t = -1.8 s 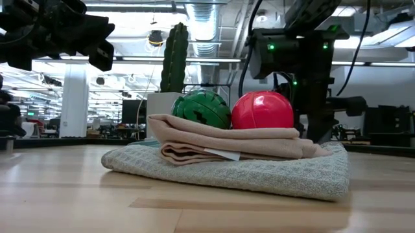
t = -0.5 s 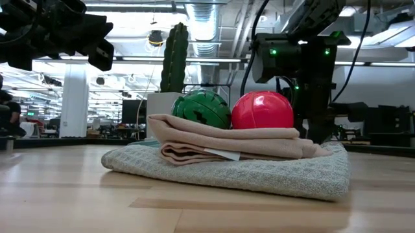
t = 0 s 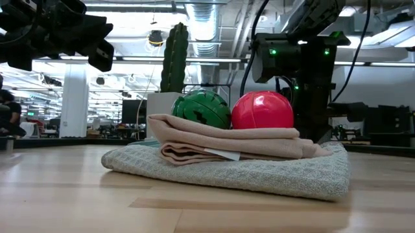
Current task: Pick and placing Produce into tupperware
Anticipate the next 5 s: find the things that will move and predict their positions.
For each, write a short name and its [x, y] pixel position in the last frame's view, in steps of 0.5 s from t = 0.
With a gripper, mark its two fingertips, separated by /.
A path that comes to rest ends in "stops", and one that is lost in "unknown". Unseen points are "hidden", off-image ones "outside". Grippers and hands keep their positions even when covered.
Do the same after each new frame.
robot's left gripper: [113, 25]/[109, 22] [113, 26]/[109, 22] [113, 25]/[109, 22] [113, 26]/[109, 23] [110, 25]/[106, 22] [112, 26]/[107, 23] [117, 36]/[114, 33] [118, 13]/[115, 9] [126, 28]/[123, 24] [127, 30]/[124, 27] [128, 35]/[125, 32]
robot's right gripper: [302, 157]/[303, 157] [290, 149]/[290, 149] [281, 111]/[281, 111] [286, 100]/[286, 100] [286, 103]/[293, 101] [254, 101]/[263, 100] [257, 99]/[262, 101] [223, 90]/[224, 93] [238, 52]/[238, 54] [251, 61]/[252, 66] [260, 76]/[261, 82]

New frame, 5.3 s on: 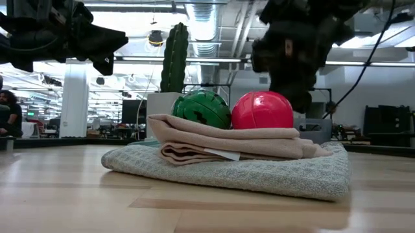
robot's left gripper: [128, 39]/[126, 36] [128, 43]/[126, 40] [128, 47]/[126, 44] [128, 46]/[126, 44] [128, 46]/[126, 44] [128, 46]/[126, 44] [128, 46]/[126, 44] [128, 49]/[126, 47] [128, 49]/[126, 47] [132, 58]/[131, 56] [132, 58]/[131, 56]
robot's right gripper: [263, 115]/[264, 119] [256, 137]/[258, 140] [252, 149]/[255, 152] [248, 153]/[251, 155] [248, 156]/[248, 156] [233, 140]/[234, 140] [244, 114]/[244, 114] [275, 91]/[275, 91] [287, 106]/[288, 106] [280, 113]/[284, 113] [245, 100]/[252, 104]

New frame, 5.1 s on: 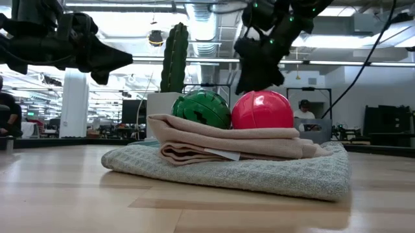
small dark red produce: hidden hidden hidden hidden hidden hidden hidden hidden hidden [231, 104] [250, 96]
robot's right gripper: [237, 94]/[244, 99] [228, 120]/[235, 122] [225, 134]/[231, 136] [222, 142]/[229, 144] [223, 143]/[229, 145] [222, 146]/[227, 147] [223, 146]/[228, 147] [224, 146]/[226, 147] [224, 140]/[225, 140] [225, 116]/[226, 117] [247, 84]/[248, 85]

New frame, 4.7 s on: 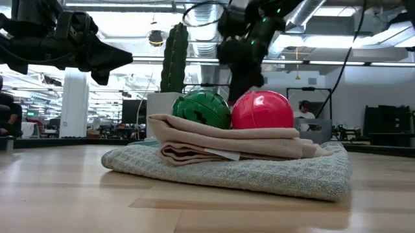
small dark red produce: [231, 104] [263, 91] hidden hidden hidden hidden hidden hidden hidden hidden hidden
robot's left gripper: [133, 59]/[132, 57] [132, 59]/[131, 56] [132, 59]/[131, 57] [132, 59]/[131, 57] [132, 59]/[131, 57] [132, 58]/[131, 56] [131, 61]/[130, 59] [129, 68]/[127, 65] [128, 81]/[127, 79] [145, 92]/[144, 91] [164, 105]/[164, 104]
robot's right gripper: [230, 100]/[231, 101] [263, 87]/[264, 88] [283, 113]/[286, 114] [277, 112]/[284, 113] [243, 91]/[247, 94] [215, 98]/[218, 102] [214, 88]/[216, 92] outside [270, 7]/[267, 15] [269, 52]/[271, 58] [291, 44]/[285, 51]

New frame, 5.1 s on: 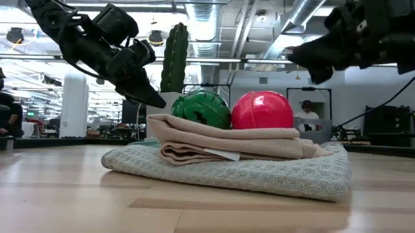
robot's left gripper: [164, 106]/[164, 105] [167, 101]/[167, 100] [160, 110]/[160, 110] [171, 132]/[171, 132] [176, 132]/[175, 132] [172, 139]/[170, 139] [169, 150]/[168, 150] [171, 149]/[170, 150] [177, 144]/[177, 144] [213, 104]/[214, 104] [237, 68]/[238, 66]
robot's right gripper: [293, 50]/[287, 57] [300, 83]/[295, 89] [306, 96]/[300, 101] stops

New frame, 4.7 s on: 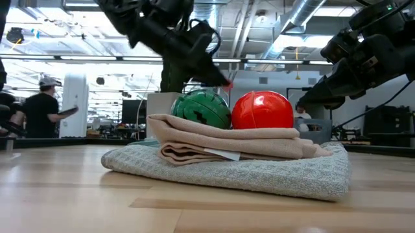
robot's left gripper: [224, 87]/[226, 86] [252, 73]/[253, 72] [270, 96]/[271, 95] [273, 93]/[275, 91] [275, 91]/[277, 89] [255, 100]/[257, 95] [239, 87]/[243, 85] [192, 119]/[195, 122] [167, 130]/[167, 137] [164, 136]/[163, 142] [169, 139]/[167, 145]

